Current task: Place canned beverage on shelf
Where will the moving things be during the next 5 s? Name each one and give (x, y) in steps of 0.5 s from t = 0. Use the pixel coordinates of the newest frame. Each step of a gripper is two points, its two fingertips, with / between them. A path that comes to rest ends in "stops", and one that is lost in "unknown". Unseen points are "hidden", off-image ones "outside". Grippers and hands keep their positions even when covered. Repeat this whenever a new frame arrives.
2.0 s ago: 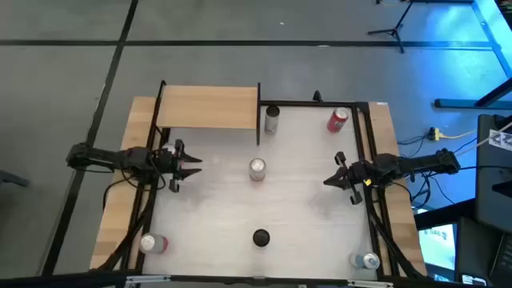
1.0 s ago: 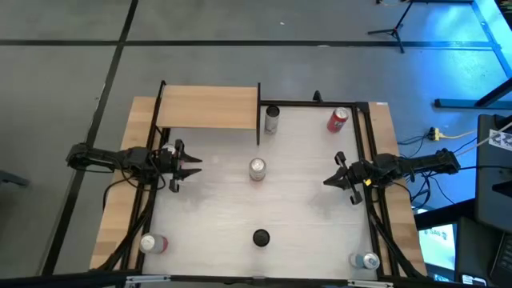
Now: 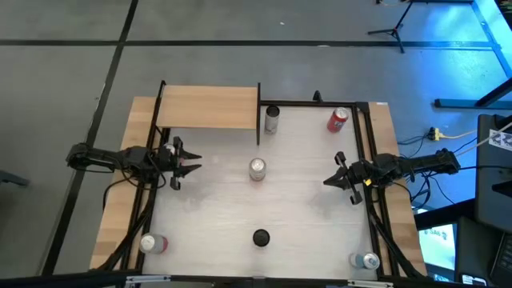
robot's left gripper: (202, 157)/(201, 164) (188, 139)/(190, 146) (193, 141)/(193, 142) (209, 136)/(211, 145) (239, 131)/(242, 149) (261, 149)/(263, 165) (265, 154)/(267, 169) (263, 157)/(264, 172) (260, 159)/(261, 174) stops
robot's right gripper: (324, 184)/(324, 183) (325, 177)/(324, 177) (325, 169)/(324, 169) (326, 169)/(326, 169) (326, 167)/(325, 162) (326, 173)/(325, 155) stops

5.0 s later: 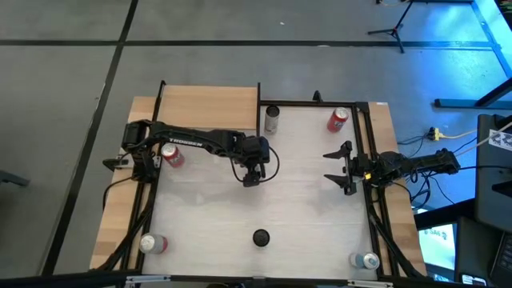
silver can with orange-red band: (257, 170) (257, 170) (257, 170) (257, 170) hidden hidden (251, 117) (247, 99) (247, 93) stops
robot's left gripper: (260, 159)/(261, 175) (261, 158)/(262, 177) (259, 162)/(261, 180) (258, 163)/(259, 177) (258, 147)/(259, 162) (253, 125)/(254, 140) (244, 98)/(248, 113) (243, 87)/(248, 99) (246, 83)/(250, 95) (247, 81)/(252, 94) (247, 79)/(252, 95)

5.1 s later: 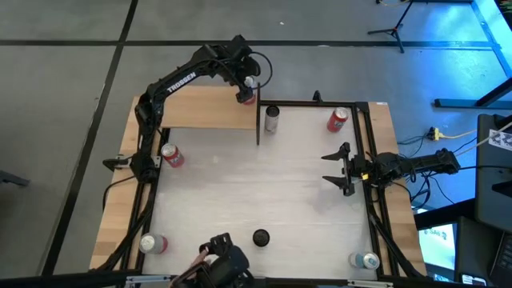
robot's left gripper: (246, 79)/(252, 94) (250, 66)/(258, 84) (248, 109)/(252, 129) (233, 160)/(233, 182) (199, 175)/(206, 196) (186, 193)/(197, 212) (160, 220)/(172, 239) (154, 234)/(169, 250) (139, 235)/(155, 251) (140, 235)/(154, 251) (145, 237)/(157, 253)

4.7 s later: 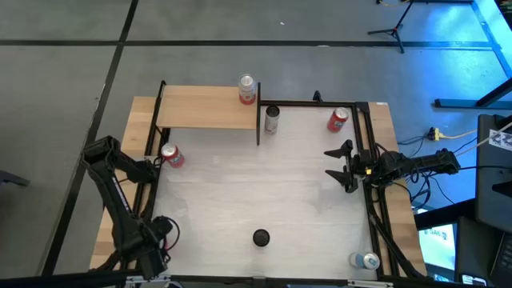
silver can with pink band: (155, 244) (156, 243) (166, 238) (203, 215) (220, 185) (236, 154) (253, 123) (250, 143) (247, 163) (244, 177) (244, 180)
robot's left gripper: (142, 237)/(156, 254) (145, 239)/(156, 254) (159, 237)/(168, 250) (193, 206)/(200, 221) (219, 166)/(224, 182) (225, 134)/(228, 149) (240, 114)/(241, 129) (236, 146)/(236, 161) (232, 160)/(233, 174) (236, 168)/(235, 181) (240, 170)/(239, 186)
robot's right gripper: (325, 171)/(324, 154) (325, 171)/(324, 154) (325, 169)/(324, 152) (326, 168)/(325, 152) (324, 169)/(323, 154) (323, 166)/(324, 151) (323, 163)/(325, 148) (324, 159)/(328, 142) (313, 160)/(319, 144) (304, 164)/(310, 148) (300, 166)/(305, 149)

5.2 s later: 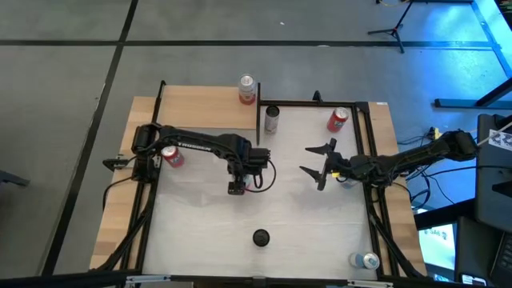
robot's left gripper: (241, 171)/(240, 187) (240, 165)/(239, 183) (228, 163)/(228, 181) (230, 166)/(229, 184) (232, 165)/(232, 182) stops
robot's right gripper: (300, 166)/(305, 149) (300, 166)/(305, 150) (299, 168)/(304, 152) (272, 170)/(277, 153) (246, 176)/(250, 157) (237, 179)/(241, 162) (236, 183)/(239, 166) stops

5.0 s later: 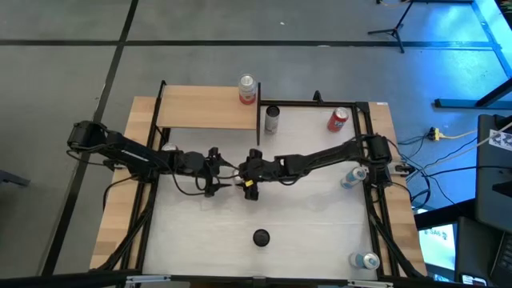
silver can with pink band: (243, 179) (247, 151) (248, 115) (246, 111) stops
robot's right gripper: (237, 181)/(239, 167) (243, 153)/(247, 137) (243, 116)/(248, 102) (242, 110)/(248, 97) (241, 114)/(246, 100) (241, 112)/(247, 95) (241, 111)/(247, 93) (259, 112)/(265, 91) (277, 131)/(283, 112) (285, 131)/(294, 115) (278, 148)/(284, 131)

